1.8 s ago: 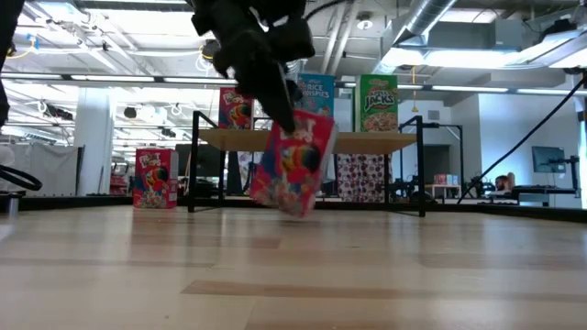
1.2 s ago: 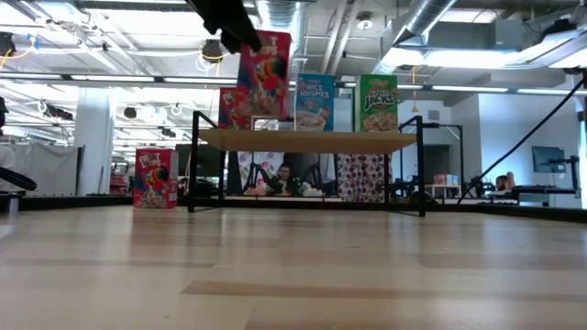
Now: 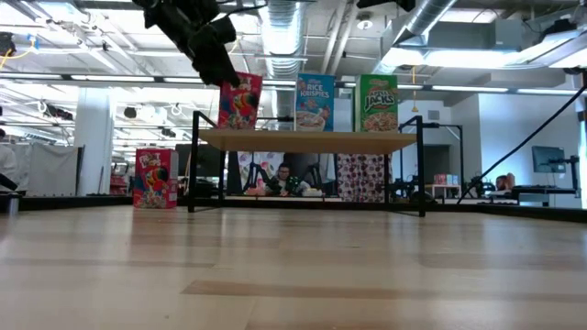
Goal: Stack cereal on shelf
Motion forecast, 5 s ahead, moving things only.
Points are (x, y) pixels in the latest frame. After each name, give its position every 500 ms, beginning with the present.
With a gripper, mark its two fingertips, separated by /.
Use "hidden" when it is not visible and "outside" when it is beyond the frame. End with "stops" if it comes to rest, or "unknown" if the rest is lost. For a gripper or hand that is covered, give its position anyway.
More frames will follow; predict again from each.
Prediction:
robot's left gripper: (239, 91)/(239, 85) (238, 94)/(238, 87) (237, 95)/(237, 88) (232, 100)/(235, 93) (225, 96)/(228, 88) (202, 94)/(208, 94) (203, 104)/(211, 107) (210, 108)/(219, 110) (214, 108)/(222, 110) (213, 108)/(221, 110) (196, 98)/(203, 101)

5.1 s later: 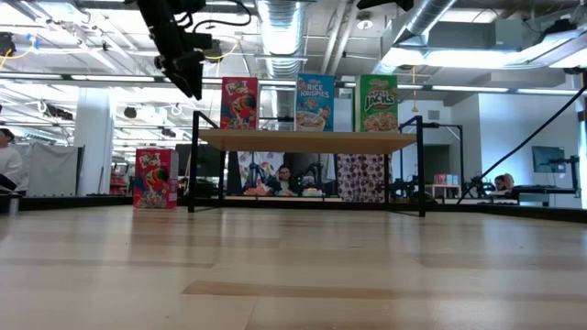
robot's left gripper: (192, 95)/(199, 98) (169, 90)/(176, 90) (176, 70)/(185, 66) (184, 56)/(192, 51) (196, 45)/(201, 31) (201, 30)/(204, 10) (202, 21)/outside stops
robot's right gripper: outside/(357, 16) outside/(357, 6) outside outside outside outside outside outside outside outside outside

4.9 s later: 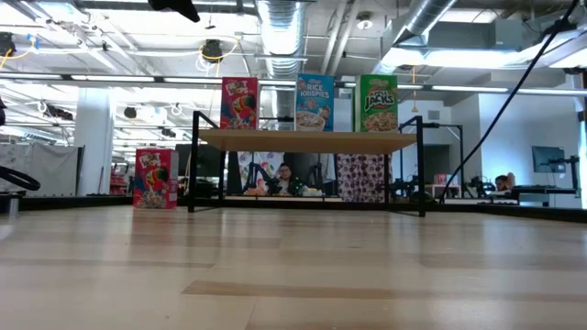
green Apple Jacks box: hidden hidden hidden hidden hidden (341, 15) (344, 18) (347, 22) (353, 29) (364, 43) (374, 57)
robot's left gripper: (200, 20)/outside (201, 19)/outside (201, 19)/outside (200, 20)/outside (192, 24)/(192, 0) (192, 24)/(191, 1) (187, 26)/(186, 3) (187, 27)/(185, 4) (187, 27)/(185, 5) (193, 26)/(192, 5) (250, 24)/(257, 6)
robot's right gripper: outside outside outside outside outside outside/(368, 6) (353, 10)/(355, 26) (365, 6)/(365, 20) (369, 16)/(370, 28) (371, 29)/(371, 39) (392, 44)/(391, 52)

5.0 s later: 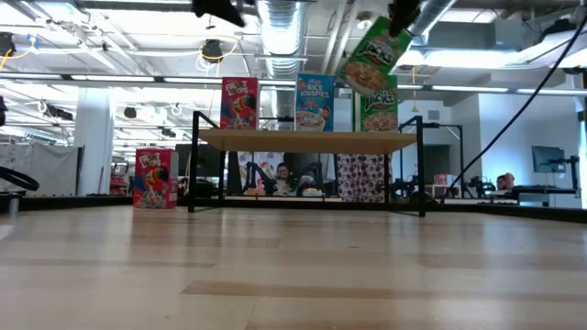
green Apple Jacks box: (374, 57) (393, 74) (393, 76) (395, 81) (396, 84) (396, 84) (395, 88) (394, 93) stops
robot's left gripper: (250, 24)/(257, 6) (305, 40)/(318, 24) (344, 65)/(359, 50) (351, 72)/(364, 59) (365, 89)/(377, 74) (366, 93)/(378, 79) (366, 93)/(379, 79) (364, 97)/(377, 82) (369, 92)/(383, 77) (378, 83)/(391, 66) (387, 62)/(398, 48)
robot's right gripper: (392, 44)/(391, 52) (408, 61)/(406, 67) (409, 62)/(406, 67) (412, 67)/(408, 73) (412, 68)/(409, 73) (412, 69)/(409, 74) (410, 76)/(405, 80) (409, 80)/(403, 83) (402, 80)/(397, 83) stops

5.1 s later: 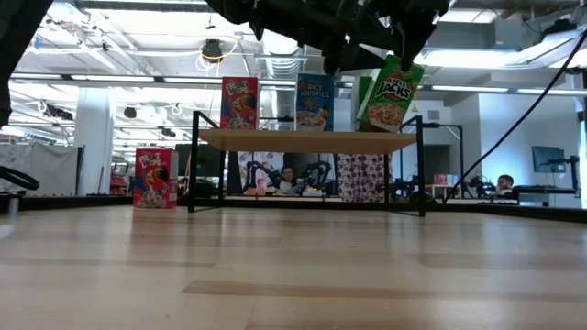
robot's left gripper: (388, 61)/(399, 47) (388, 61)/(398, 46) (387, 60)/(396, 48) (382, 65)/(392, 53) (383, 66)/(392, 53) (383, 66)/(392, 53) (383, 66)/(392, 53) (354, 49)/(361, 35) outside outside outside
robot's right gripper: (404, 79)/(398, 83) (405, 79)/(399, 83) (403, 77)/(396, 81) (404, 79)/(397, 81) (401, 81)/(396, 81) (402, 79)/(397, 77) (401, 64)/(399, 63) (409, 51)/(415, 55) (430, 66)/(441, 71) (415, 94)/(430, 98) (405, 98)/(420, 101)

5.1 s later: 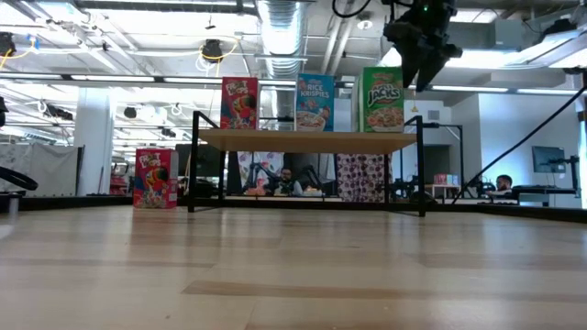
robot's right gripper: (403, 96)/(417, 100) (427, 91)/(440, 94) (421, 58)/(433, 67) (402, 86)/(415, 95) (394, 114)/(410, 118) (387, 114)/(404, 118) (383, 119)/(400, 123) (383, 119)/(400, 123) (381, 115)/(399, 121) (401, 93)/(419, 100) (410, 98)/(429, 102)

